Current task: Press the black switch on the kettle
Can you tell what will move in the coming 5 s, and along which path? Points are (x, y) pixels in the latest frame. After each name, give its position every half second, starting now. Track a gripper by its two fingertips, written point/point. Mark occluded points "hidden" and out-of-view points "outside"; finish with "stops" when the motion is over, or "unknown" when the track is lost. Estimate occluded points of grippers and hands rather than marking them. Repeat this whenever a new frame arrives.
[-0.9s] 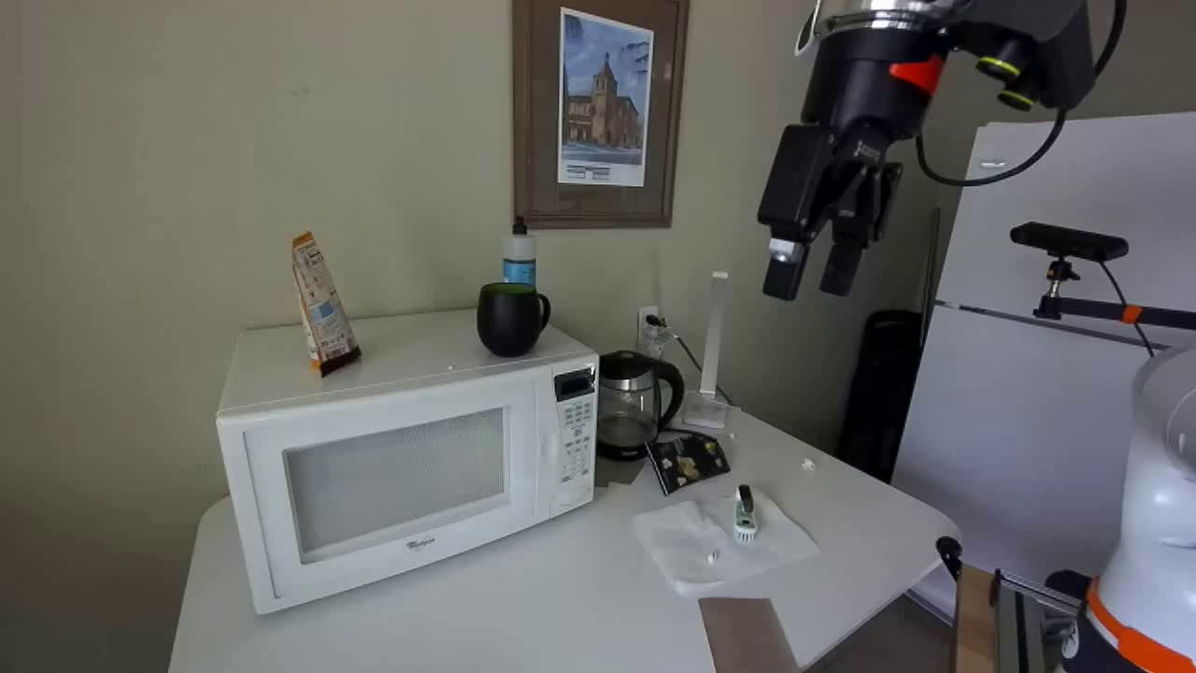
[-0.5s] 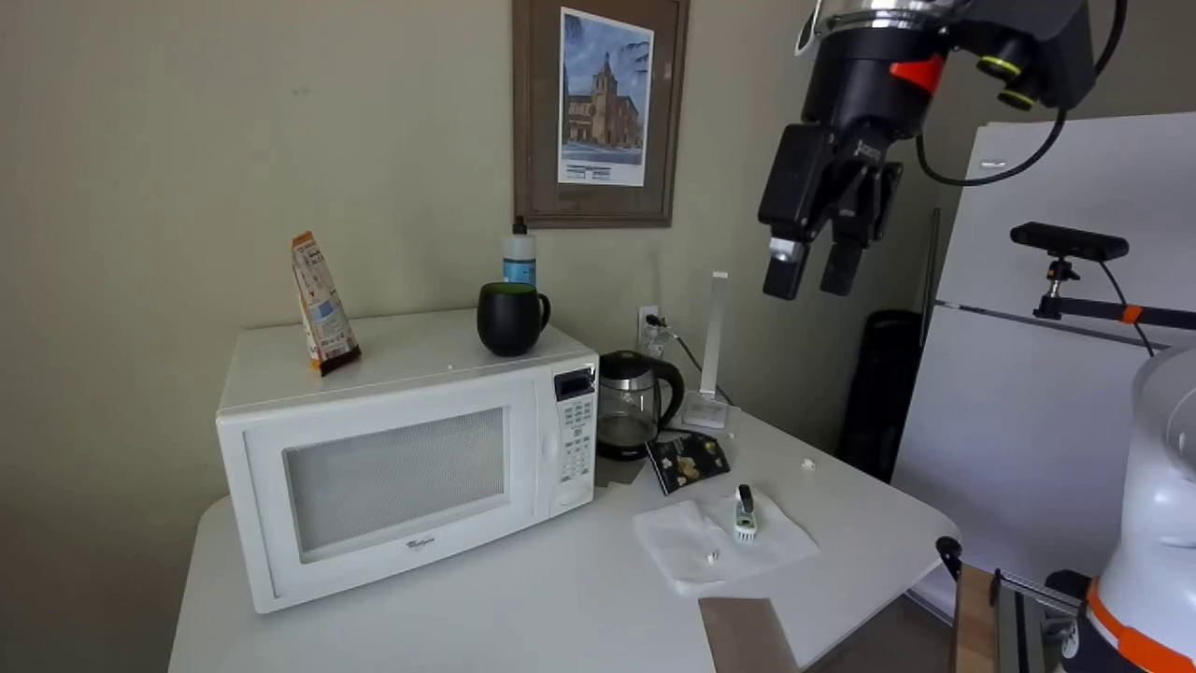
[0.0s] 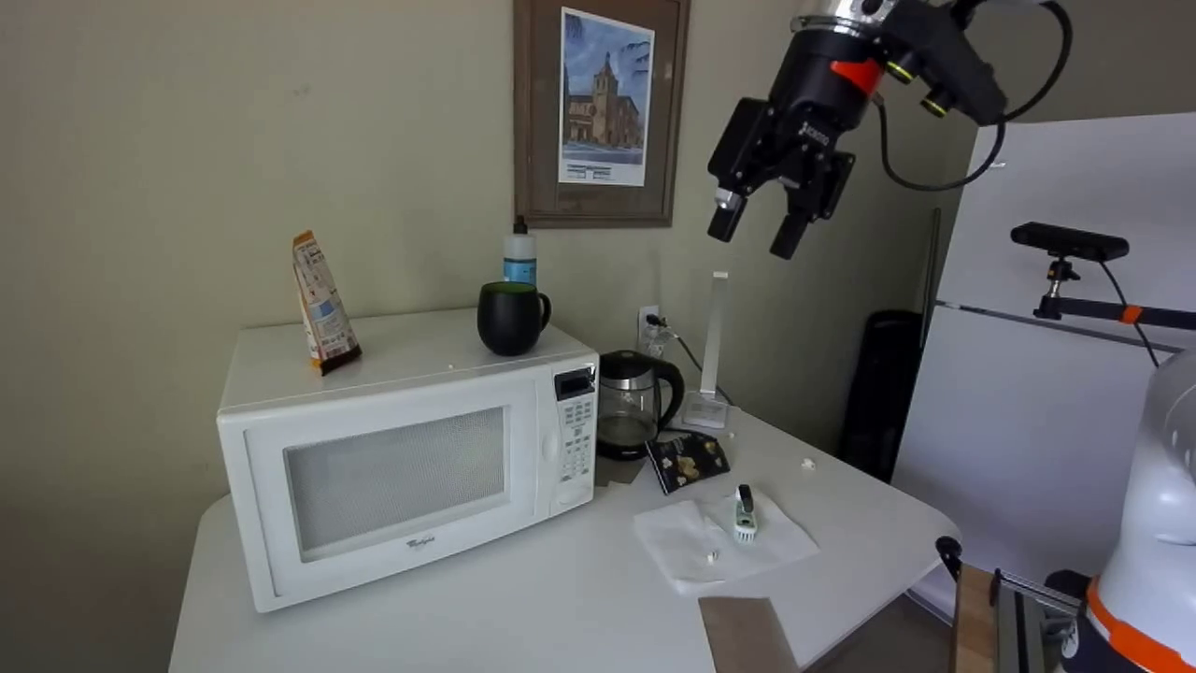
gripper: (779, 260)/(722, 247) (749, 271)/(707, 253) (728, 301)/(693, 285) (705, 317)/(670, 299) (721, 332)/(686, 317) (718, 330)/(684, 314) (710, 334)/(675, 319) (686, 349)/(668, 342) (678, 353)/(678, 353) (683, 365)/(683, 364) (681, 370)/(680, 370)

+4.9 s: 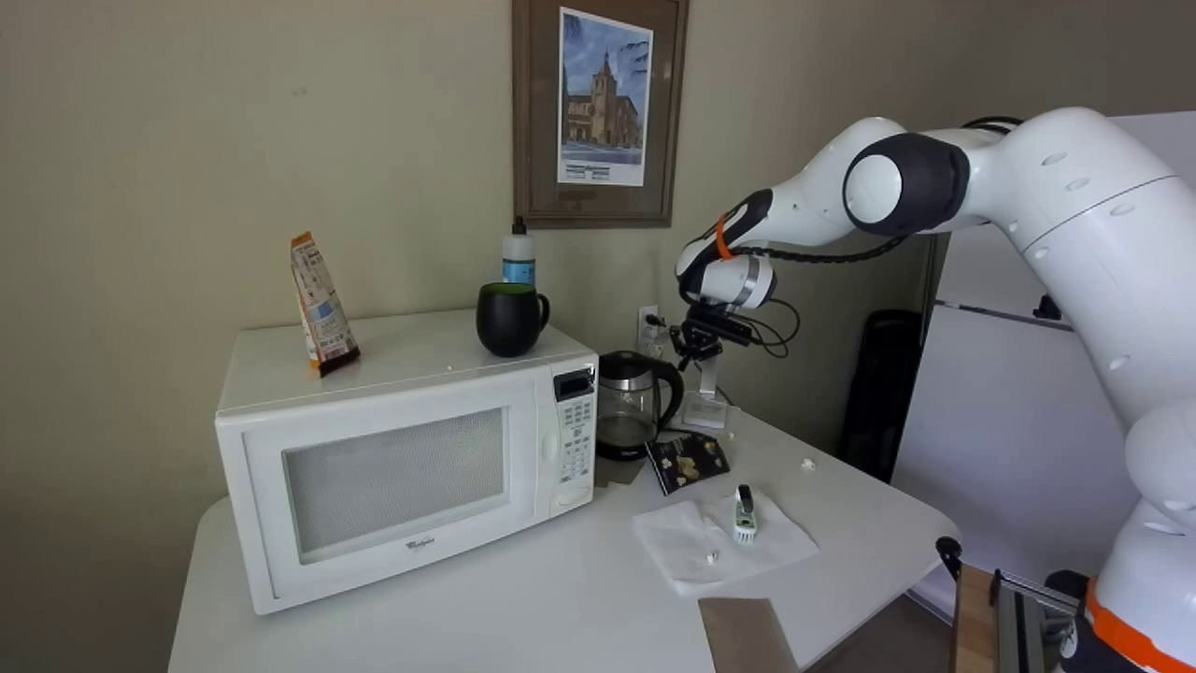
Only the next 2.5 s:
gripper: (682, 370)/(681, 370) (679, 368)/(679, 368) (681, 348)/(681, 348) (710, 335)/(699, 331) (740, 318)/(704, 307) (768, 306)/(728, 293)

